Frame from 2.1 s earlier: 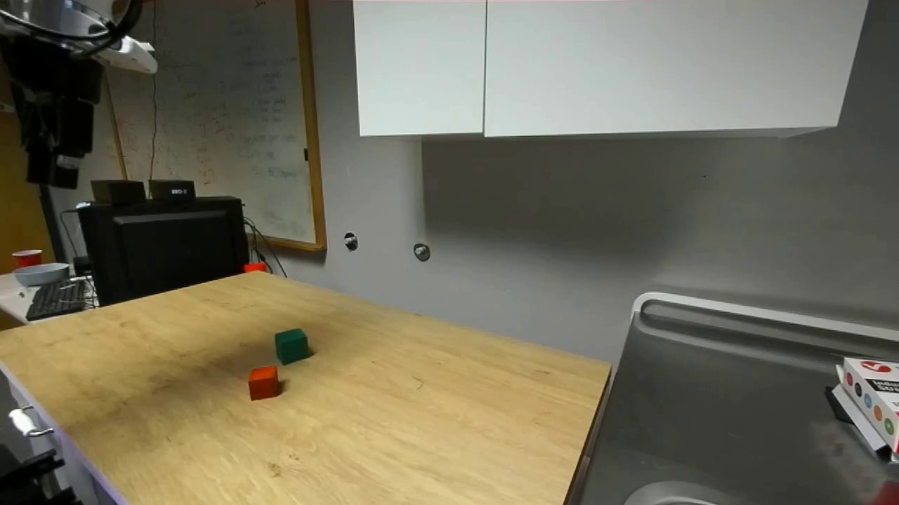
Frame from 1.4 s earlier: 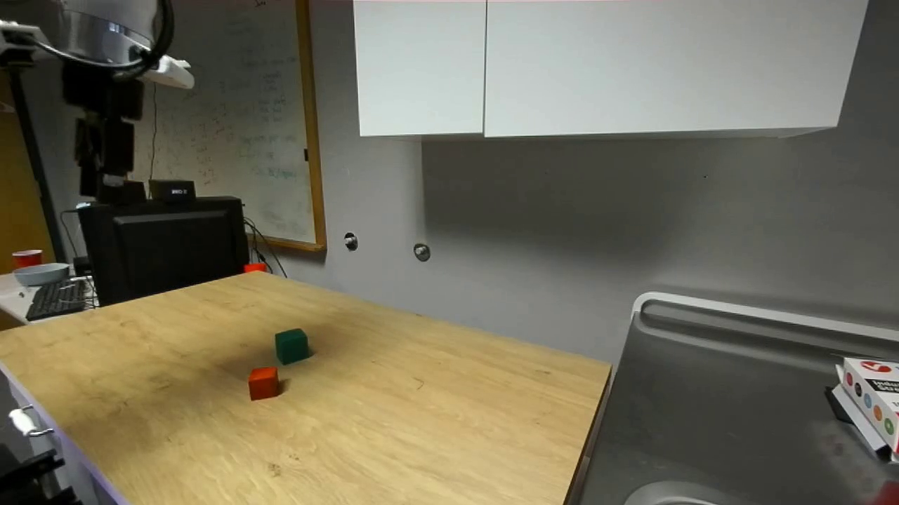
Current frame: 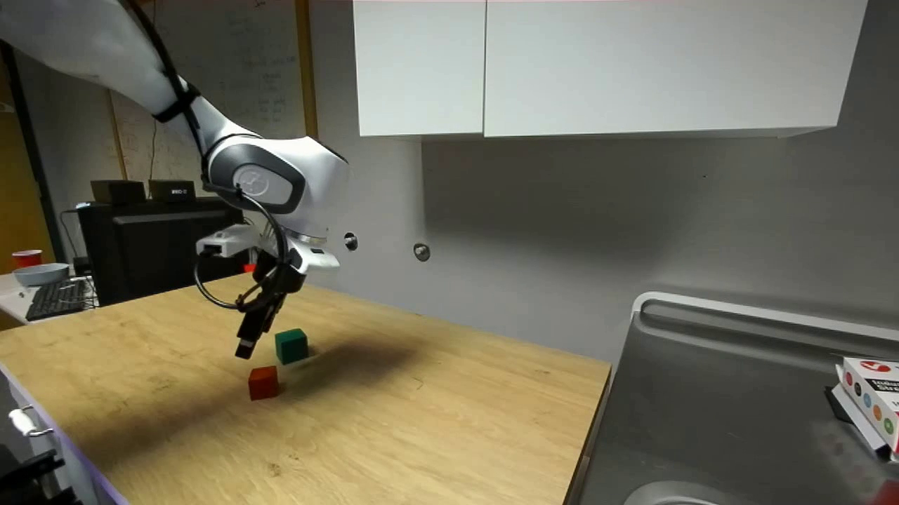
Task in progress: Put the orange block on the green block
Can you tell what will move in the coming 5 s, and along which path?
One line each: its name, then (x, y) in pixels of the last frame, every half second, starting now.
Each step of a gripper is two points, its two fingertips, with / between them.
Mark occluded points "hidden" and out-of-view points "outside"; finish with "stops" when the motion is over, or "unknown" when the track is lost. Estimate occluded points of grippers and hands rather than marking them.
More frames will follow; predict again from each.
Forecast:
gripper: (242, 358)/(260, 333) (255, 380)/(273, 355) (270, 385)/(282, 367) (292, 363)/(294, 360) (290, 349)/(297, 340) (276, 352)/(299, 333) (263, 358)/(285, 337) (239, 359)/(260, 338) (241, 374)/(256, 353) (278, 374)/(283, 354) (281, 380)/(283, 369)

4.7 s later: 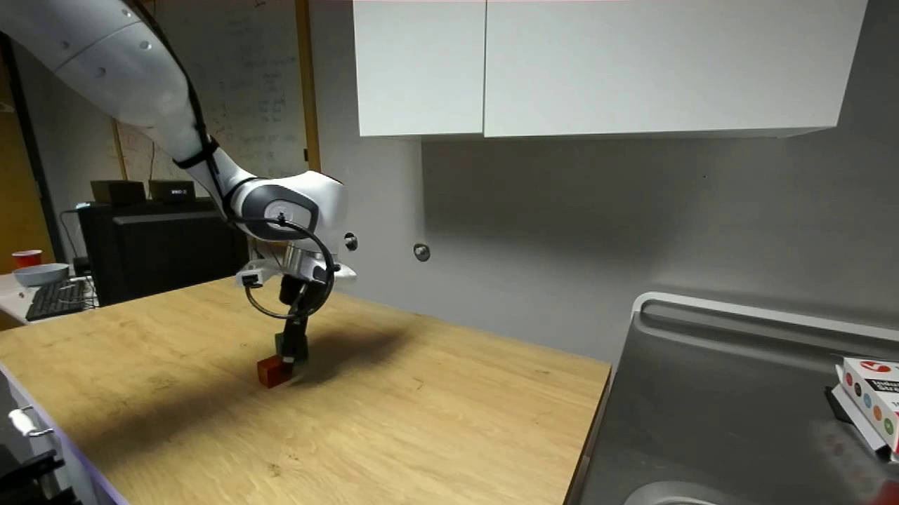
orange block: (272, 370) (263, 375) (257, 376) (257, 376) (257, 376) (259, 376) (264, 373) (284, 333) (279, 311) (272, 317) (284, 310)
gripper: (285, 374)/(288, 356) (279, 381)/(281, 374) (280, 377)/(281, 373) (268, 367)/(280, 350) (242, 381)/(266, 358) (243, 388)/(262, 369) (251, 385)/(262, 373) (273, 342)/(282, 331) (268, 325)/(276, 315) (261, 331)/(268, 322) (276, 322)/(281, 313)

